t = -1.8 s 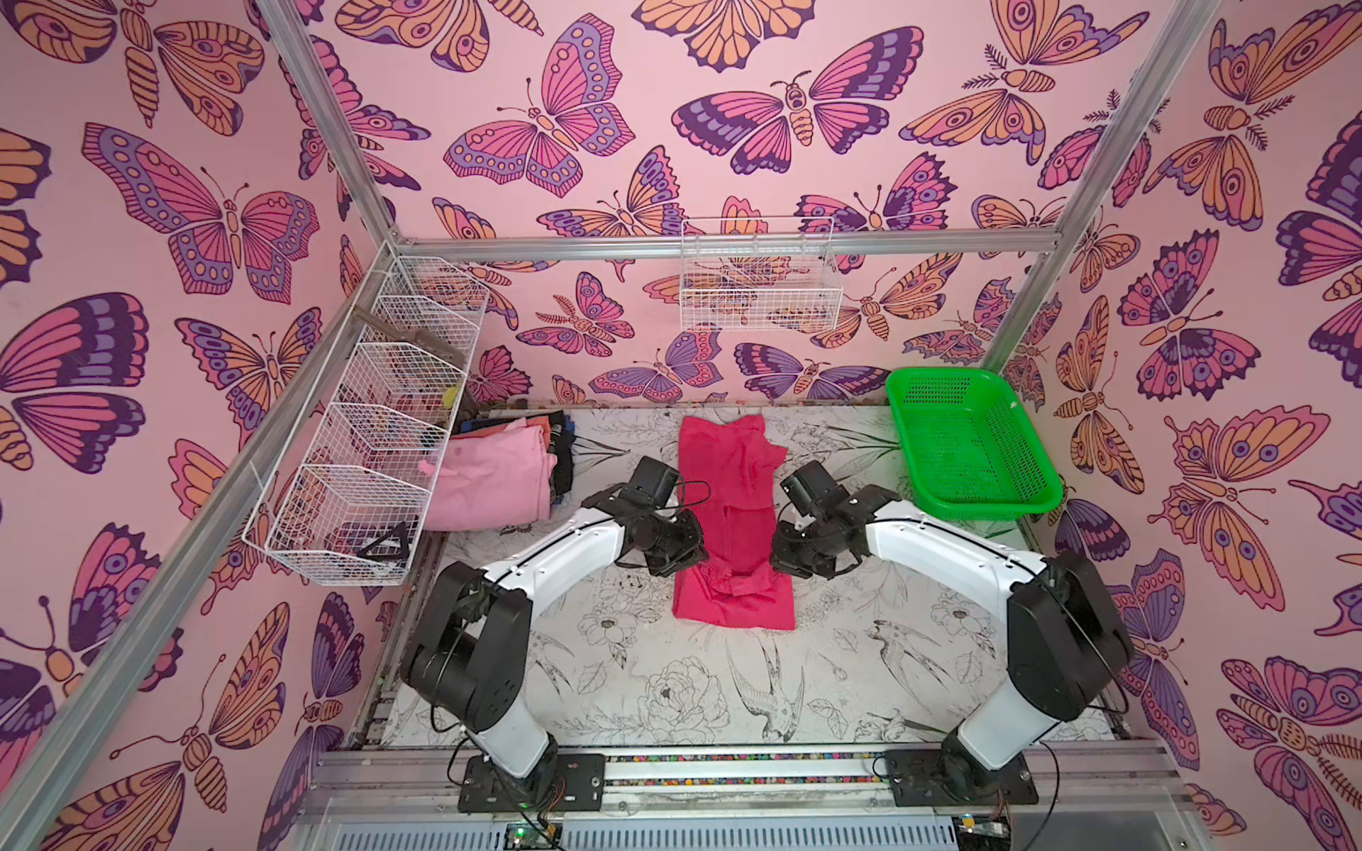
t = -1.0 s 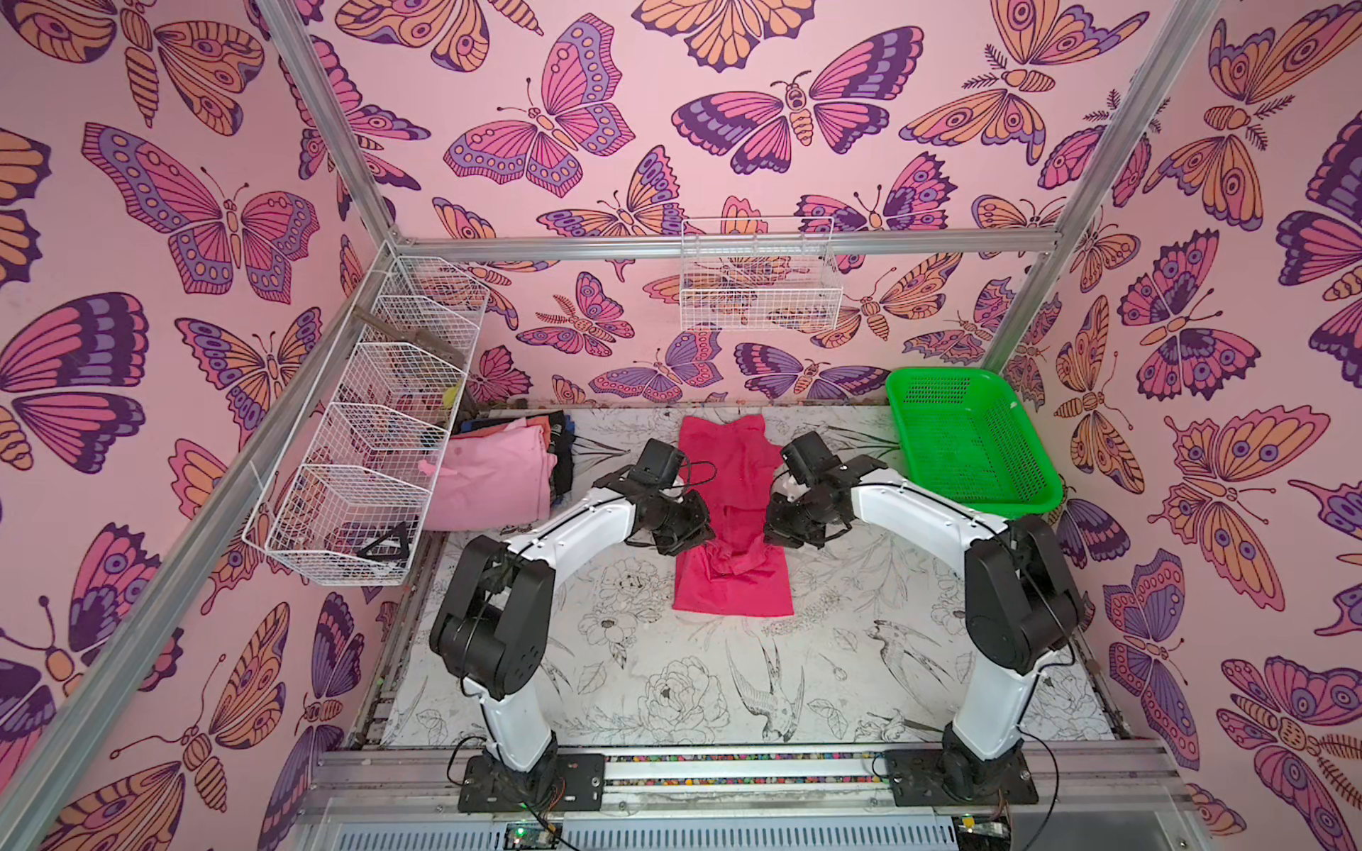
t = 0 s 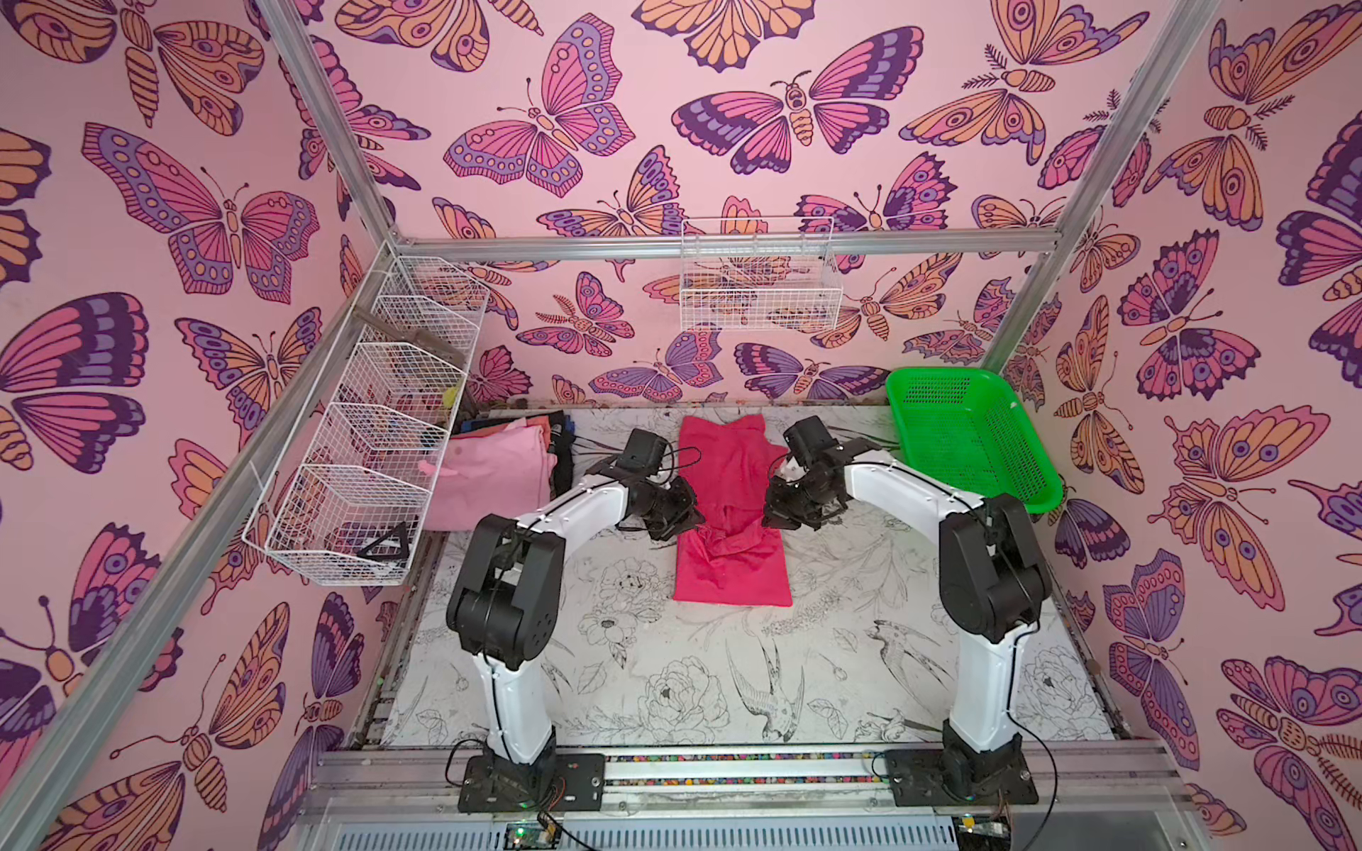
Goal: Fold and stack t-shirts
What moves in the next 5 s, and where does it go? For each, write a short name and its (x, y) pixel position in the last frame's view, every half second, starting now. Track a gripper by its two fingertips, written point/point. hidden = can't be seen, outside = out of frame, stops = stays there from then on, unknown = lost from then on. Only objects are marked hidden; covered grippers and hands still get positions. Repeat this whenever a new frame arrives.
robot's right gripper: (764, 523)/(765, 523) (767, 521)/(768, 522) (769, 523)/(770, 524) (765, 517)/(780, 524) (777, 523)/(778, 523) (754, 545)/(755, 546) (739, 540)/(740, 540) (739, 522)/(739, 522) stops

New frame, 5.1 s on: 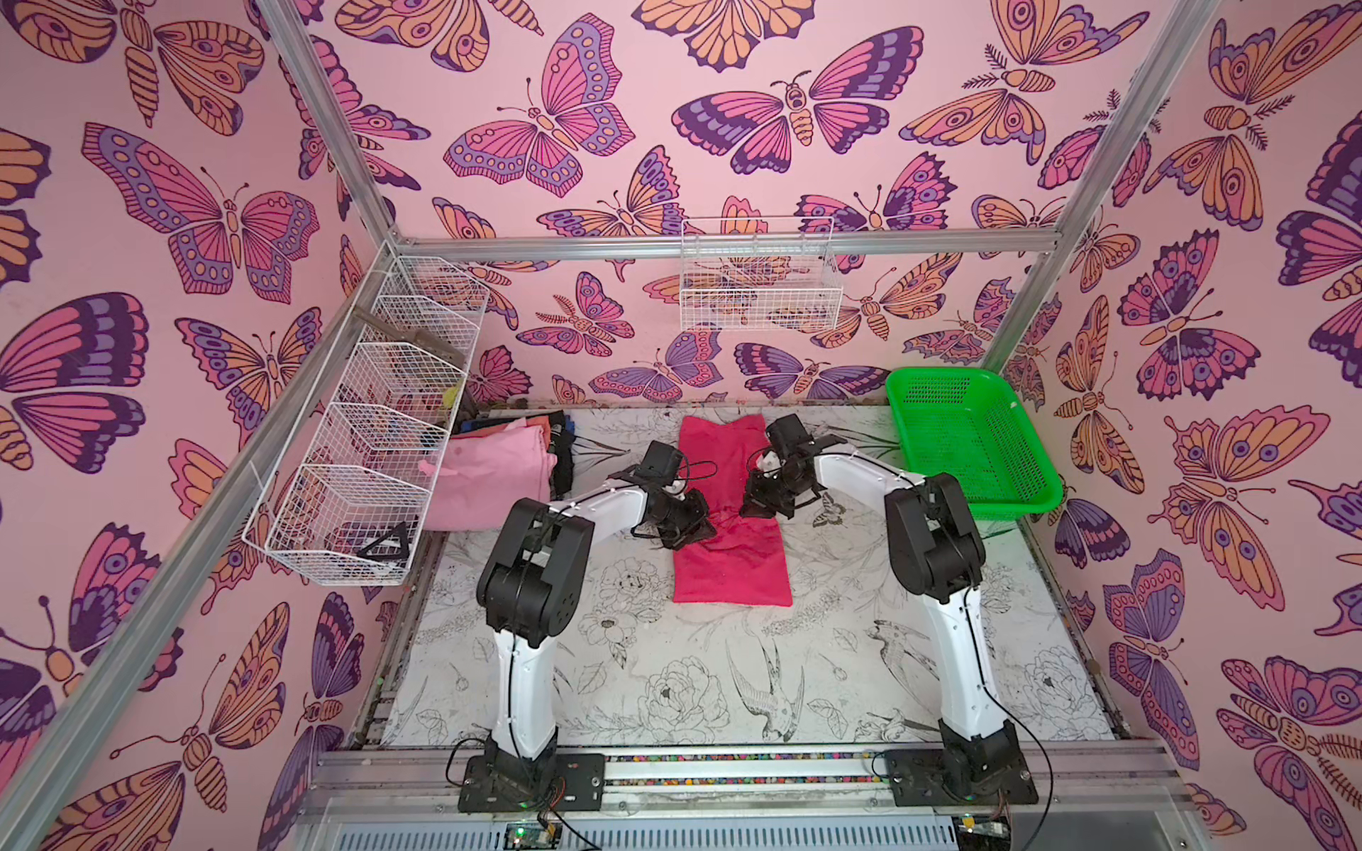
robot's left gripper: (715, 533)/(715, 533) (711, 527)/(711, 527) (711, 522)/(711, 522) (705, 509)/(705, 509) (690, 498)/(698, 491) (666, 596)/(682, 582) (669, 592)/(685, 578) (681, 590)/(698, 576) stops
robot's right gripper: (740, 513)/(740, 513) (746, 507)/(747, 507) (750, 521)/(750, 521) (745, 537)/(745, 537) (755, 522)/(771, 529) (777, 580)/(811, 596) (768, 582)/(800, 598) (756, 573)/(784, 590) (750, 578)/(777, 594) (767, 593)/(798, 609) (759, 586)/(787, 602)

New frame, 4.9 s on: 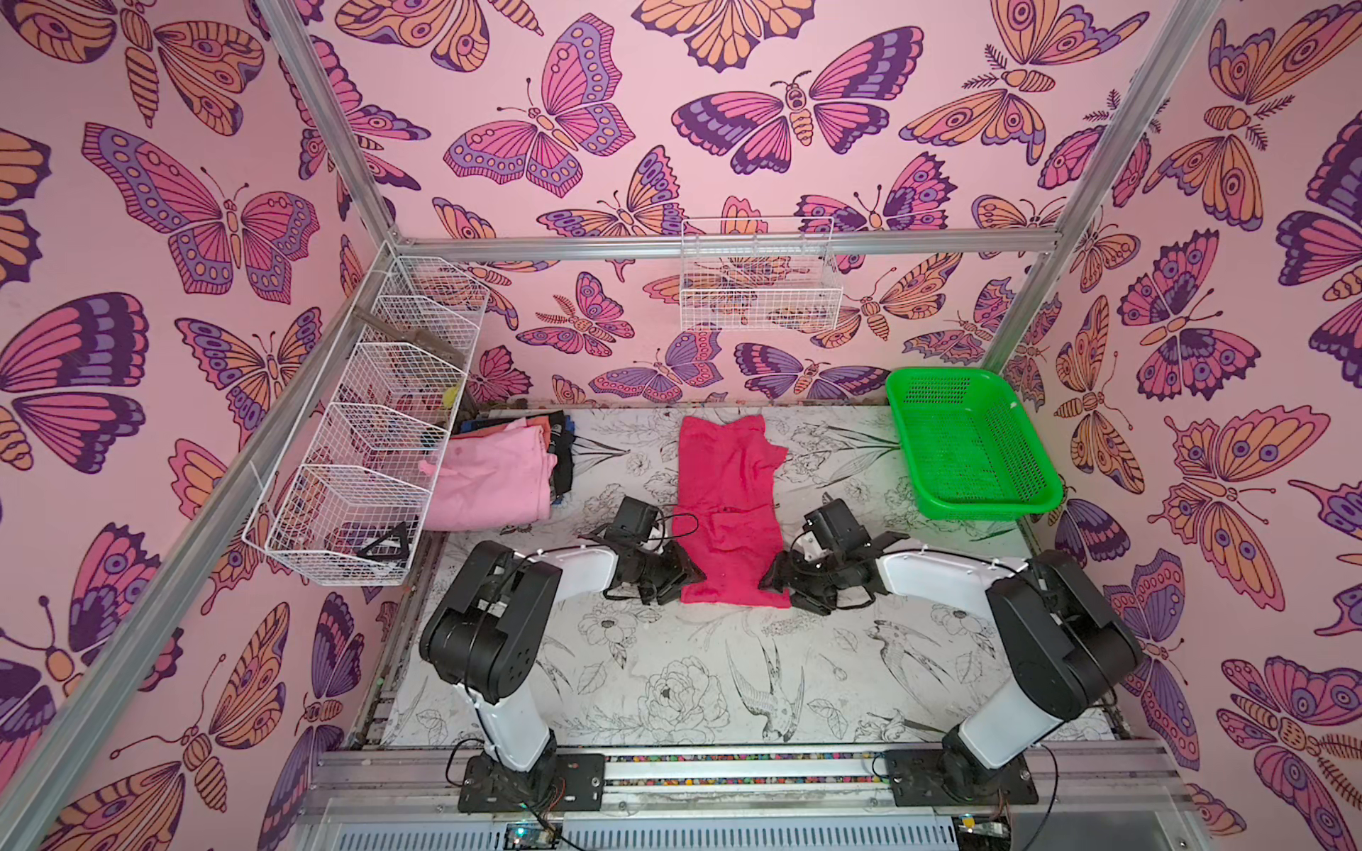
magenta t-shirt: (730, 511) (730, 511) (730, 511) (730, 511) (728, 519) (726, 573) (723, 613) (720, 608) (722, 586) (717, 581) (711, 576)
robot's left gripper: (691, 591)/(705, 578) (695, 589)/(709, 577) (697, 588)/(710, 576) (703, 586)/(707, 582) (702, 598)/(705, 595) (697, 667)/(701, 665) (678, 707)/(682, 704) (676, 680)/(680, 677) (684, 627)/(689, 625) (670, 604)/(678, 600) (675, 575)/(683, 570)
robot's right gripper: (760, 587)/(789, 603) (757, 585)/(783, 600) (761, 593)/(773, 600) (764, 596)/(771, 599) (768, 607)/(769, 608) (778, 656)/(780, 657) (789, 707)/(791, 708) (778, 692)/(780, 692) (785, 634)/(787, 635) (767, 616)/(769, 616) (763, 599)/(765, 600)

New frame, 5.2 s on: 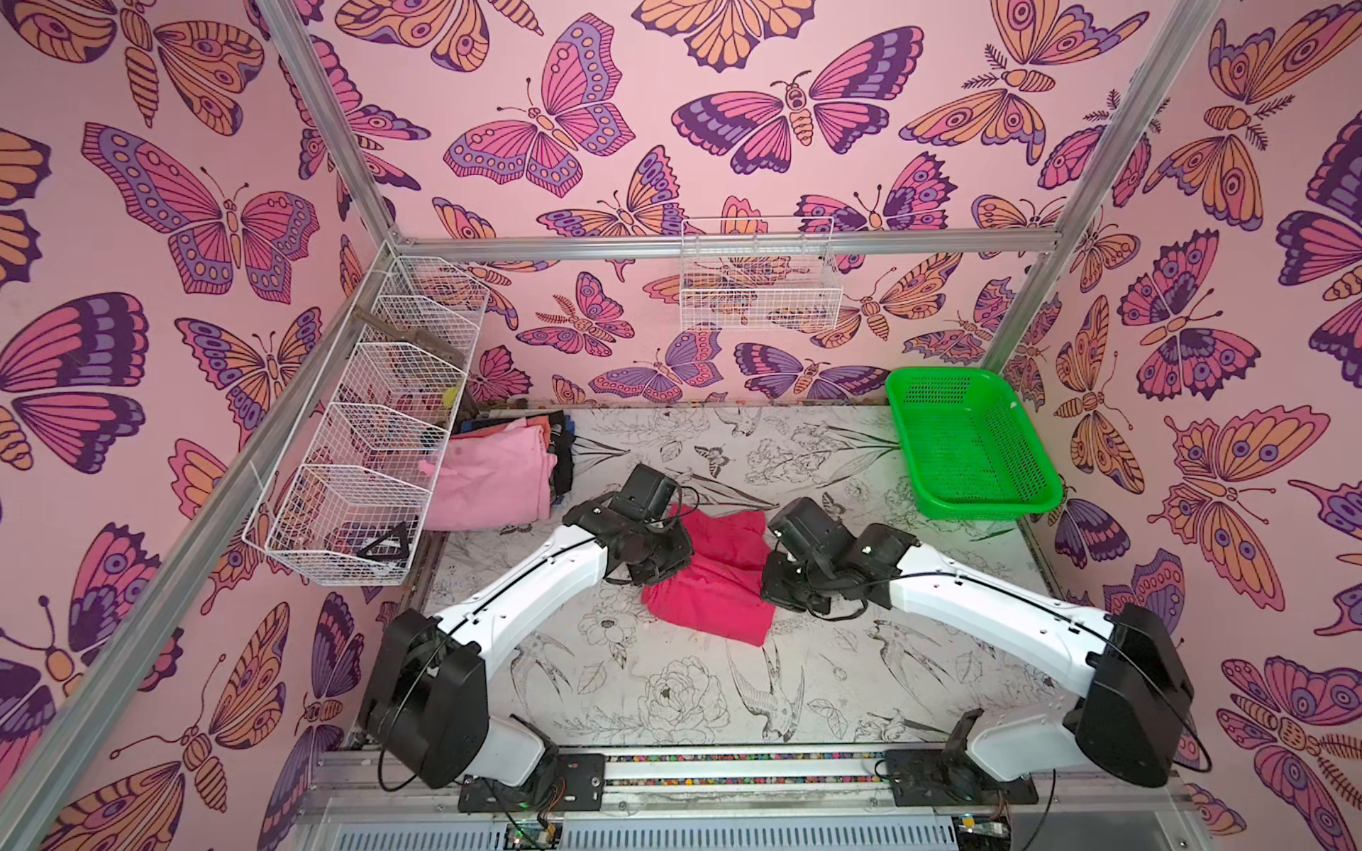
robot's left gripper: (681, 563)/(688, 559) (678, 555)/(684, 551) (682, 548)/(689, 544) (689, 546)/(695, 542) (686, 543)/(692, 539) (687, 541)/(694, 536) (683, 539)/(691, 534) (678, 539)/(689, 531) (680, 526)/(695, 514) (683, 514)/(699, 501) (707, 537)/(711, 534)
robot's right gripper: (764, 593)/(766, 594) (760, 568)/(762, 568) (758, 568)/(759, 568) (749, 558)/(764, 564) (752, 548)/(773, 558) (770, 570)/(774, 572) (751, 575)/(752, 575) (742, 558)/(742, 558) stops

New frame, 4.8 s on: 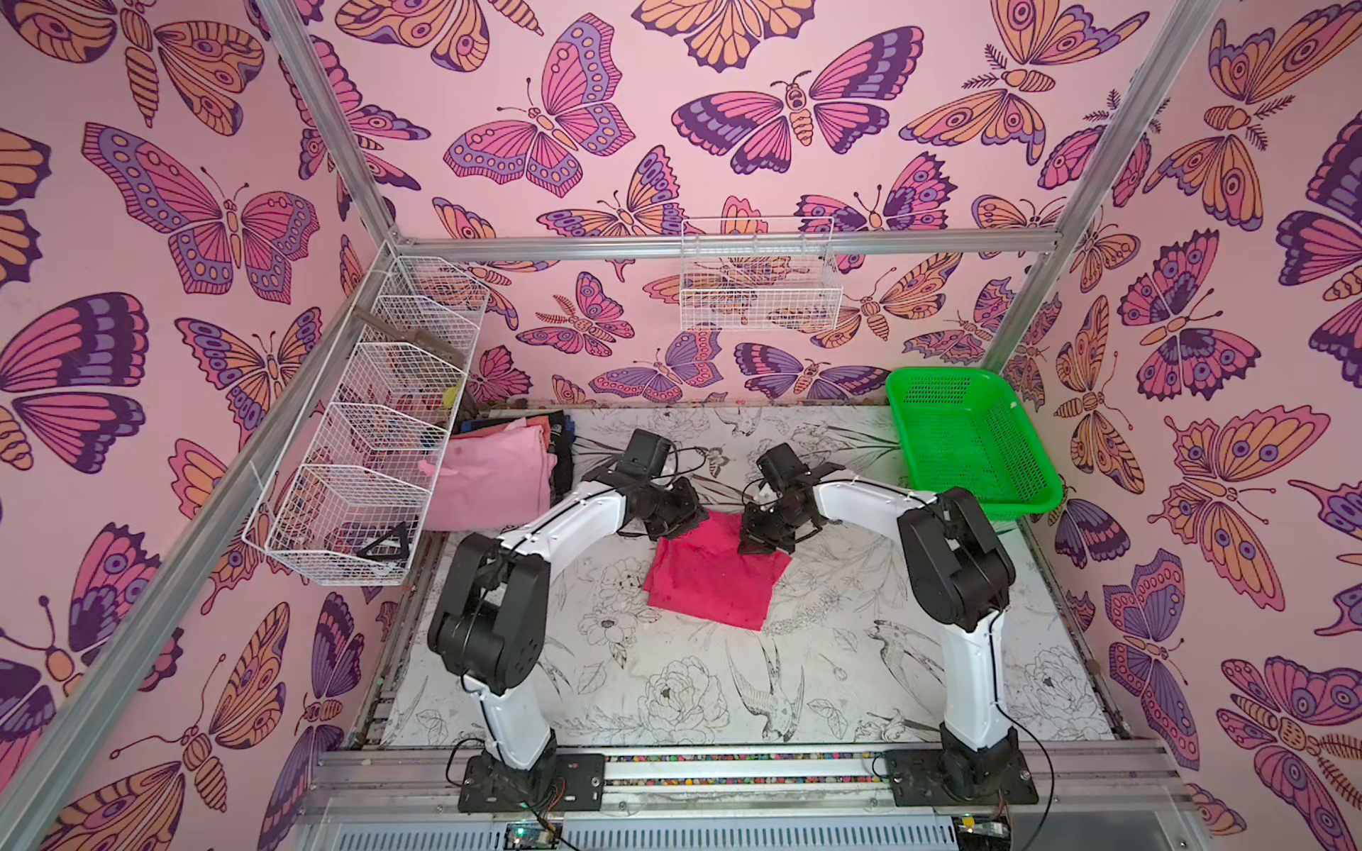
robot's left gripper: (698, 524)/(708, 516) (705, 535)/(706, 534) (676, 527)/(677, 526) (675, 520)/(680, 517) (659, 538)/(672, 529) (649, 551)/(663, 542) (638, 553)/(652, 540) (643, 549)/(657, 519) (647, 551)/(658, 520) (655, 564)/(670, 533) (655, 565)/(675, 535)
robot's right gripper: (739, 549)/(740, 550) (740, 548)/(741, 549) (741, 548)/(741, 549) (756, 532)/(757, 532) (740, 561)/(741, 561) (737, 582)/(738, 583) stops

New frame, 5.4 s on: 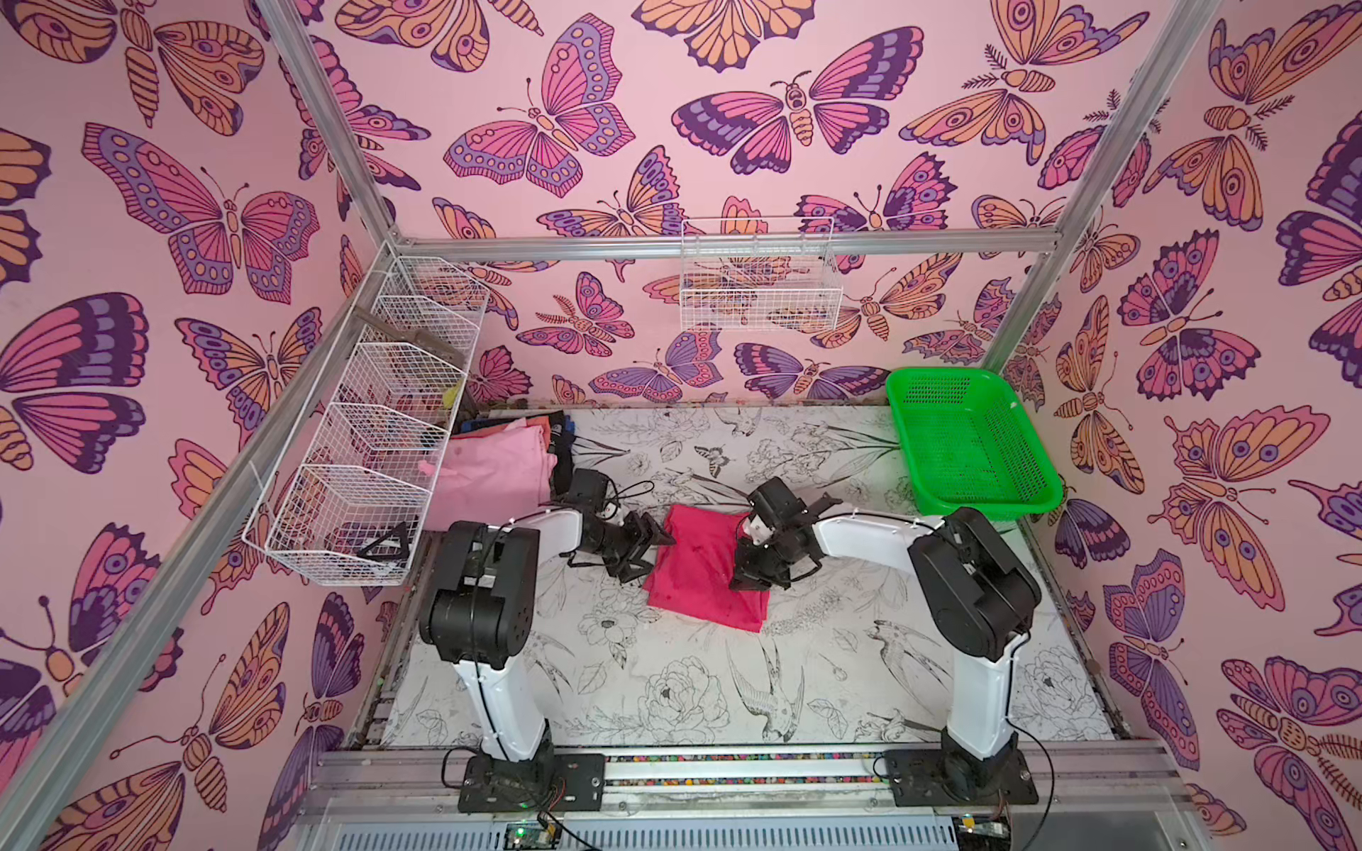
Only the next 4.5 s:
magenta t-shirt: (715, 566) (717, 566) (718, 566) (721, 566) (723, 566) (701, 546) (673, 523) (611, 506) (583, 464) (557, 457)
robot's left gripper: (655, 569)/(675, 543) (660, 567)/(681, 544) (668, 568)/(688, 553) (683, 575)/(692, 570) (683, 572)/(687, 570) (667, 556)/(672, 555) (644, 506)/(649, 506) (590, 481)/(595, 481) (568, 434)/(574, 434) (547, 428)/(552, 429)
robot's right gripper: (733, 585)/(733, 585) (733, 585)/(734, 585) (738, 584)/(738, 584) (740, 584)/(741, 584) (741, 584)/(741, 584) (784, 573)/(785, 573) (814, 596)/(814, 596) (821, 606)/(822, 606) stops

